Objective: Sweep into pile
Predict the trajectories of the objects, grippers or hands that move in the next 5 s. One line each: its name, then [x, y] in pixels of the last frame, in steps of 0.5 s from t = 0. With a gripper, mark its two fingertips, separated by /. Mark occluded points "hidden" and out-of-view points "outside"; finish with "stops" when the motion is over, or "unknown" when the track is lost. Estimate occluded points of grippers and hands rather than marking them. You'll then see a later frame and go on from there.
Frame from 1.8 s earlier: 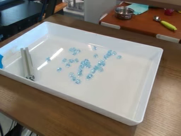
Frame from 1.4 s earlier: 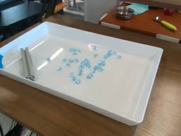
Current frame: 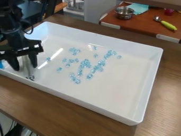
aluminum extrusion bar: [27, 64] [30, 65] [48, 67] [74, 66] [100, 67] [126, 67] [112, 47] [84, 33] [59, 55] [62, 73] [76, 70]
blue crystal beads: [86, 64] [86, 64] [86, 64] [92, 63] [110, 62] [127, 62] [130, 62] [130, 62] [130, 61] [130, 61] [127, 54]
white plastic tray: [83, 69] [83, 69] [83, 69] [83, 69] [83, 69] [83, 69] [83, 69] [83, 69] [83, 68] [82, 68] [79, 61]
black robot gripper: [17, 71]/[35, 68] [24, 70]/[37, 69] [43, 70]/[55, 68] [69, 69]/[81, 67] [95, 69]/[106, 67] [121, 69]/[132, 66] [107, 51]/[119, 48] [79, 38]/[92, 35] [54, 58]/[67, 57] [56, 76]/[69, 75] [70, 73]/[83, 71]

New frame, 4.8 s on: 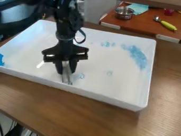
aluminum extrusion bar: [66, 71] [91, 68] [115, 65] [124, 57] [85, 30] [49, 31] [39, 37] [50, 41] [62, 42] [77, 45] [98, 49]
blue crystal beads: [126, 54] [127, 54] [127, 53] [127, 53] [127, 53] [127, 53] [127, 53] [127, 53] [128, 53] [128, 53] [130, 53]
black robot gripper: [61, 74]/[73, 73] [85, 71]/[97, 69] [110, 68]/[121, 65] [118, 60]/[130, 57] [79, 35]/[92, 33] [44, 33]/[56, 34] [34, 38]/[44, 39] [45, 42]/[55, 43] [57, 44]/[67, 45] [72, 47]/[82, 48] [92, 51]/[103, 52]

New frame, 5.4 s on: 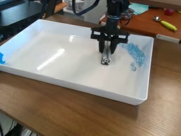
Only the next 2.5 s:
aluminum extrusion bar: [107, 50] [114, 49] [106, 41] [99, 32] [72, 36] [41, 43]
blue crystal beads: [132, 53] [133, 52] [136, 53] [138, 55] stops
black robot gripper: [101, 53]/[112, 54] [108, 52]/[119, 52] [100, 44]/[112, 44] [93, 36]/[104, 36] [67, 39]/[78, 40] [36, 45]/[48, 45]

